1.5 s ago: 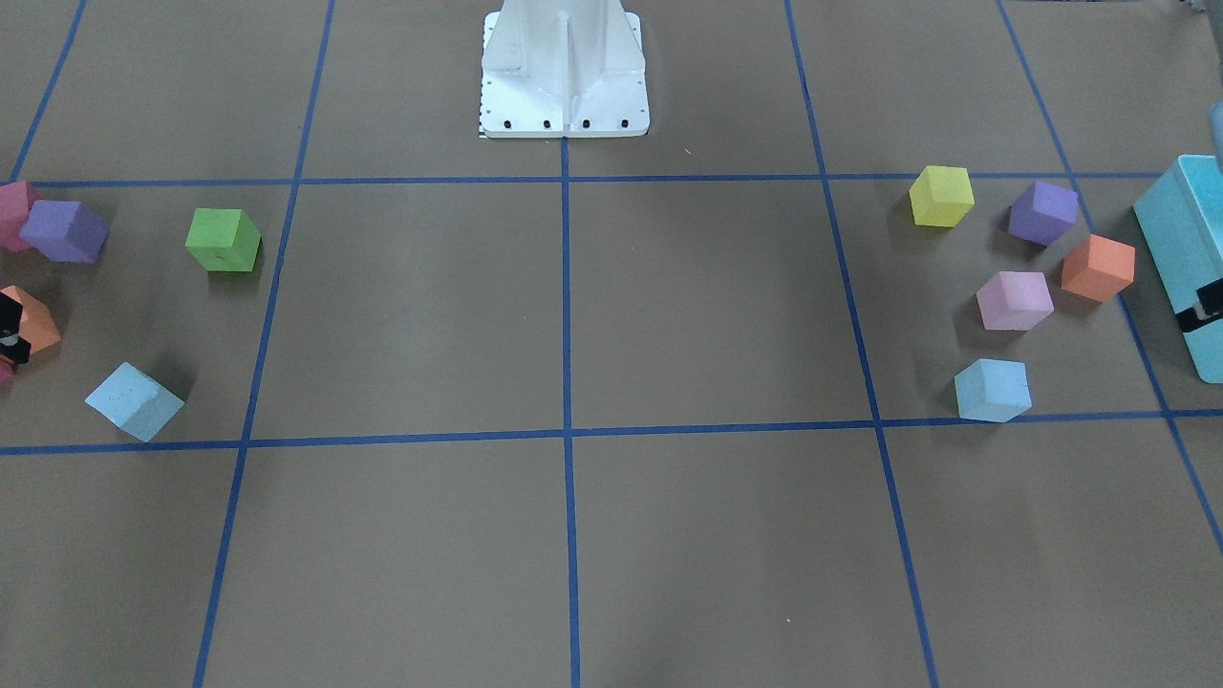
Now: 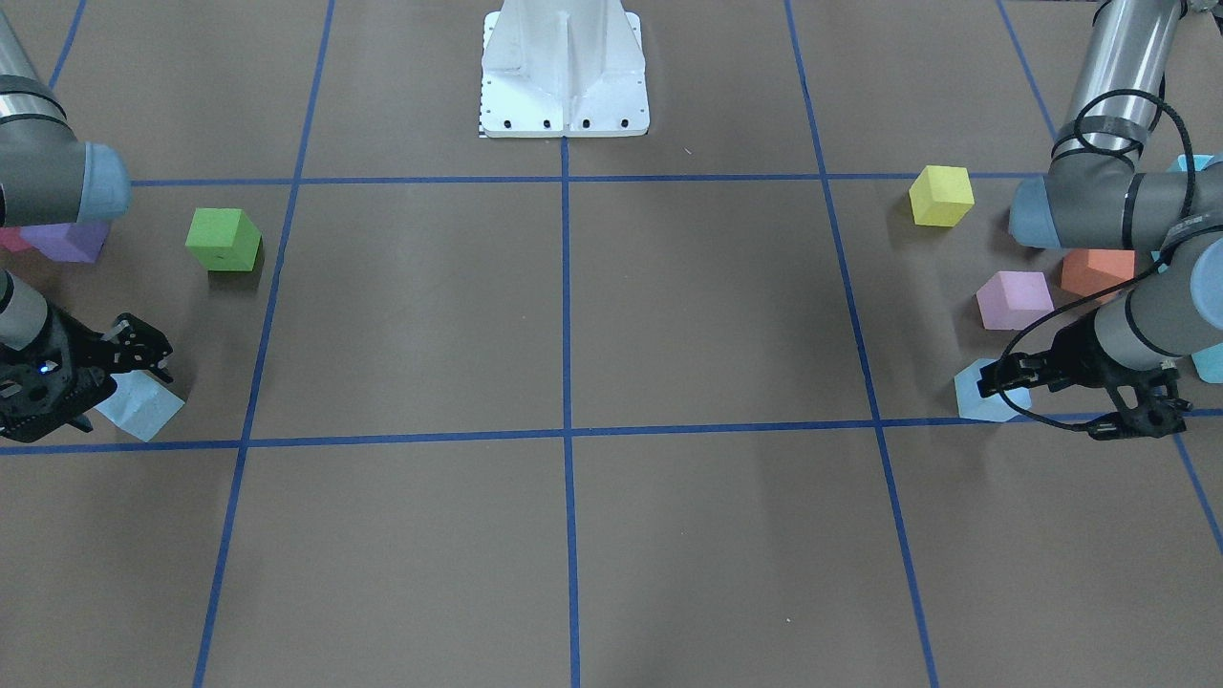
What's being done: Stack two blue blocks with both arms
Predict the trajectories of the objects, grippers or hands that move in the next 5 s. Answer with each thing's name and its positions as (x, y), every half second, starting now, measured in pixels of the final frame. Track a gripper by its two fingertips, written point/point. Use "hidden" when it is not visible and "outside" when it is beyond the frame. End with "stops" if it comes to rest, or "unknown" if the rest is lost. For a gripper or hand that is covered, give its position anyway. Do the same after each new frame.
light blue block: (134, 401) (134, 401) (134, 401) (134, 401) (139, 401) (141, 401) (153, 400) (224, 387) (346, 362) (445, 342) (544, 322)
light blue block: (992, 390) (992, 390) (992, 390) (992, 390) (987, 388) (979, 388) (978, 390) (969, 395) (920, 396) (832, 386) (743, 376)
robot's left gripper: (1047, 386)/(983, 390) (1032, 387)/(968, 390) (1027, 388)/(963, 390) (1026, 388)/(963, 390) (1015, 390)/(954, 392) (1002, 392)/(956, 394) (997, 394)/(963, 395) (999, 398)/(964, 400) (954, 400)/(918, 408) (837, 383)/(802, 395) (759, 369)/(724, 382)
robot's right gripper: (162, 382)/(88, 428) (169, 381)/(98, 428) (169, 378)/(101, 426) (163, 376)/(96, 422) (162, 381)/(107, 420) (161, 389)/(120, 418) (171, 388)/(130, 418) (216, 375)/(170, 402) (399, 345)/(352, 359) (524, 330)/(479, 334) (572, 313)/(529, 313)

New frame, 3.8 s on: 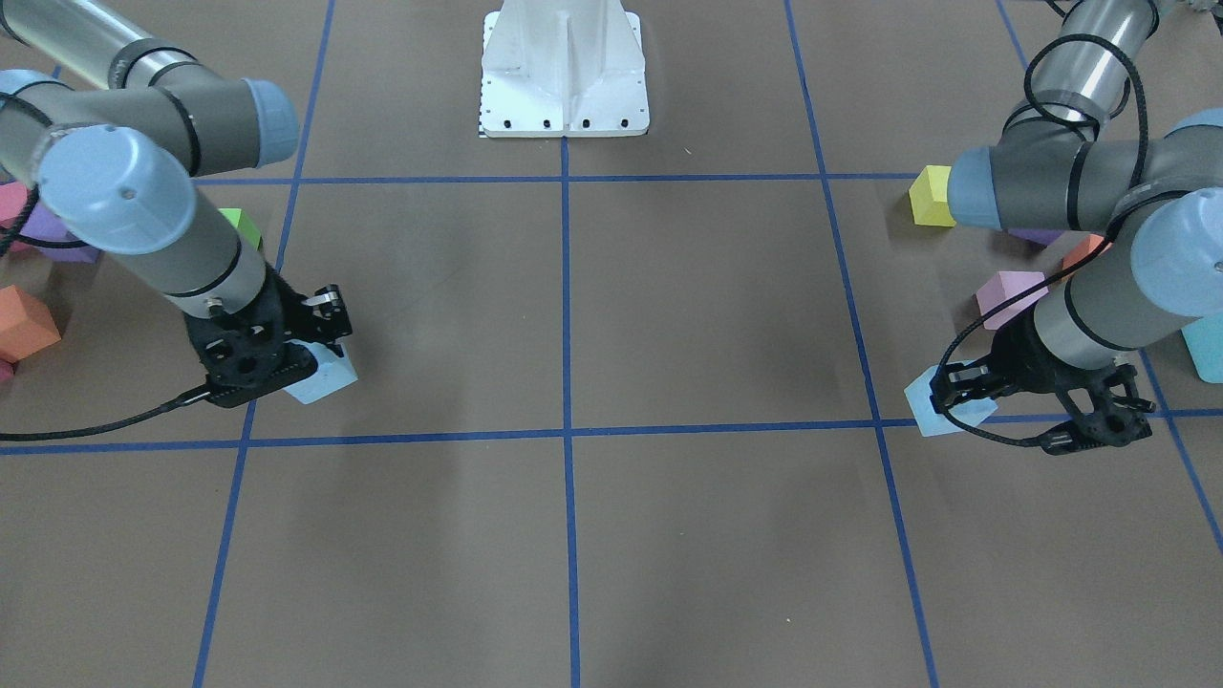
light blue block: (313, 369) (412, 349) (511, 328) (560, 322) (567, 328) (574, 333) stops
light blue block: (950, 399) (861, 389) (773, 379) (721, 372) (701, 367) (688, 365) (651, 350) (625, 336) (606, 325) (587, 313) (579, 308)
robot's left gripper: (973, 399)/(936, 405) (881, 392)/(847, 403) (776, 370)/(741, 384) (738, 367)/(703, 380) (721, 362)/(686, 375) (710, 358)/(675, 371) (677, 346)/(641, 356) (626, 331)/(589, 335) (602, 323)/(566, 326) (599, 312)/(563, 315) (611, 300)/(568, 303)
robot's right gripper: (340, 354)/(293, 373) (494, 339)/(447, 345) (560, 313)/(516, 315) (582, 323)/(541, 322) (586, 323)/(544, 322) (605, 317)/(537, 319) (513, 318)/(441, 328) (458, 336)/(384, 349) (444, 343)/(369, 357) stops

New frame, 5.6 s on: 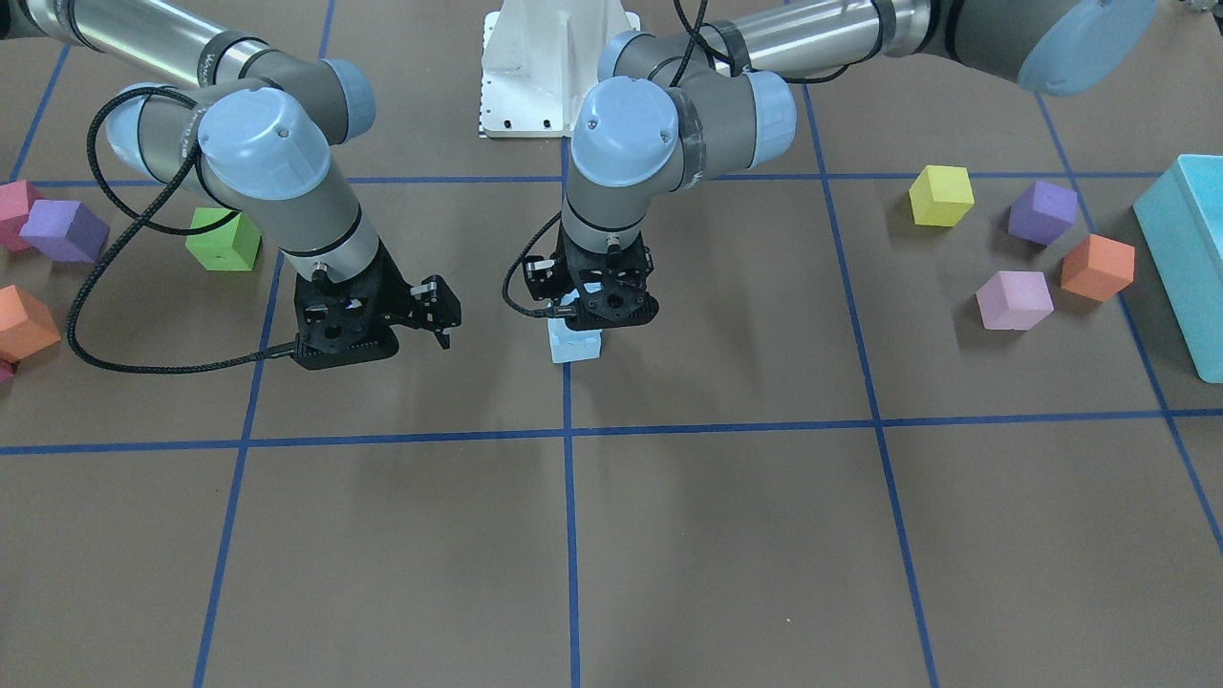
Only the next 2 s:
robot's left gripper: (600, 301)/(558, 305) (607, 301)/(549, 305) (627, 300)/(554, 305) (832, 324)/(751, 319) outside/(1153, 323)
robot's right gripper: (442, 346)/(367, 359) (442, 346)/(367, 359) (419, 355)/(340, 368) (146, 420)/(49, 425) outside

